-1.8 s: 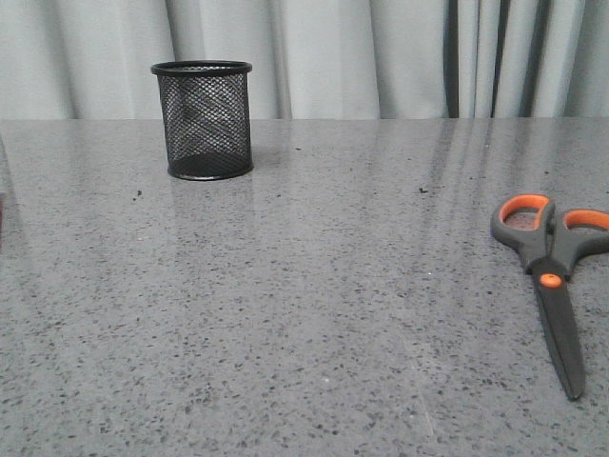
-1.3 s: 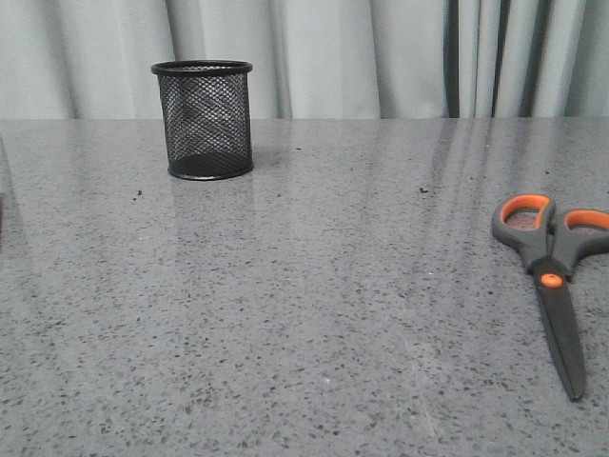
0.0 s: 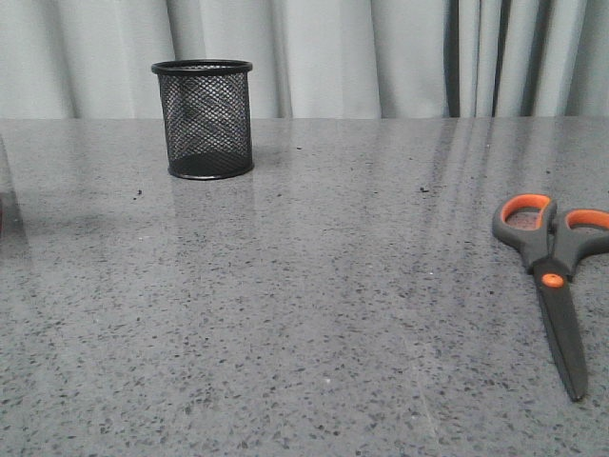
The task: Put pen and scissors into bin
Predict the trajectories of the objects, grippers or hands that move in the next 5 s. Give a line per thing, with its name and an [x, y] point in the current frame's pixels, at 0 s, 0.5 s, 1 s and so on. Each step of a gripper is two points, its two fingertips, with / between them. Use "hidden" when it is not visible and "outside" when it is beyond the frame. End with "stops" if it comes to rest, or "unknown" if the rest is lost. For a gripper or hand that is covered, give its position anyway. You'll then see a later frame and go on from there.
pink pen: [1, 215] [1, 215] hidden hidden hidden hidden hidden [198, 104] stops
grey and orange scissors: [555, 267] [555, 267] [555, 267] [555, 267] [555, 267] [555, 267] [555, 267] [552, 266] [546, 266] [540, 265] [537, 265]
robot's left gripper: [15, 142]/[53, 125] [46, 240]/[84, 225] [46, 250]/[71, 243] [99, 207]/[110, 205] outside [256, 38]/[264, 35] outside outside outside stops
robot's right gripper: outside outside outside outside outside outside outside outside [511, 232]/[605, 246] [480, 257]/[562, 263] [482, 284]/[523, 281]

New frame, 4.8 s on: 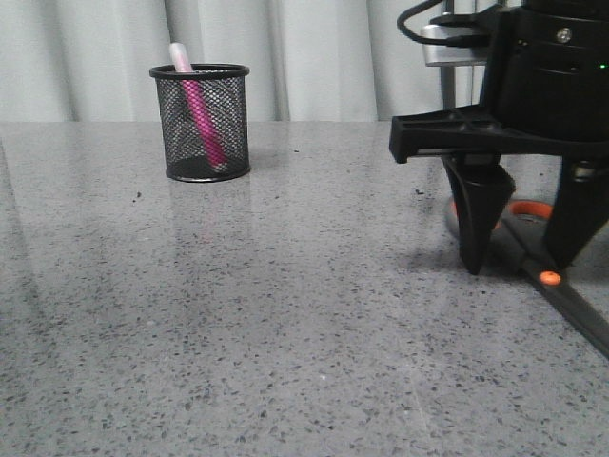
grey and orange scissors: [537, 265] hidden hidden [192, 25] [201, 68] [201, 74] stops
robot's right gripper: [480, 284]/[549, 279] [469, 260]/[501, 257] outside [192, 11]/[212, 14] [202, 34]/[236, 37] outside outside outside stops

